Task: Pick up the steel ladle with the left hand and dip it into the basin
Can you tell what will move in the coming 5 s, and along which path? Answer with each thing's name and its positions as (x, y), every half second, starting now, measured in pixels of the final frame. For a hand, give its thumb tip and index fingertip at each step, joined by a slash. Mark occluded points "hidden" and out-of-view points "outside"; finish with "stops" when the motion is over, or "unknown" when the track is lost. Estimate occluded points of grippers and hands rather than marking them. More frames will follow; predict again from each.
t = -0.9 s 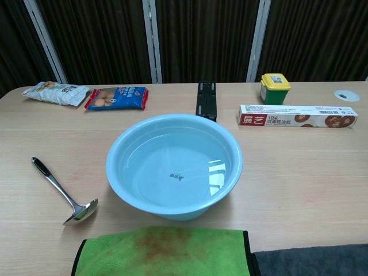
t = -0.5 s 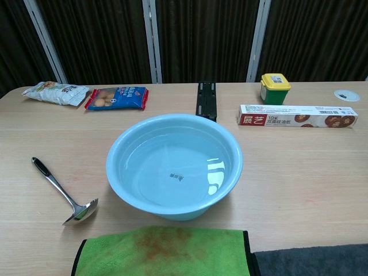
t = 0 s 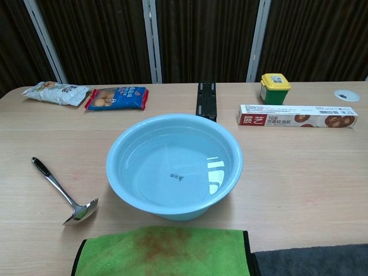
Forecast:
steel ladle with black handle: (67, 195) (67, 195) (67, 195) (67, 195) (67, 195) (67, 195) (67, 193) (61, 196) (52, 201) (55, 200) (80, 176)
left robot hand: outside (0, 164)/(10, 139) (20, 177)/(32, 158) (42, 183)/(52, 171) (48, 189)/(60, 177) (51, 191)/(59, 181) (51, 189)/(56, 182) (41, 185)/(46, 180) (24, 182)/(30, 177) (22, 177)/(29, 172) (50, 154)/(57, 150)

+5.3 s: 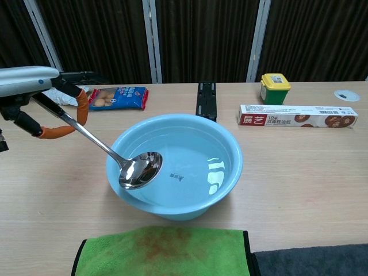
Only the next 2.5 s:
steel ladle with black handle: (102, 145) (147, 133) (171, 144) (172, 154) (170, 162) (164, 162)
left robot hand: (75, 128)/(81, 124) (121, 115)/(127, 112) (146, 124)/(150, 120) (149, 134)/(153, 130) (147, 141)/(151, 137) (141, 140)/(146, 136)

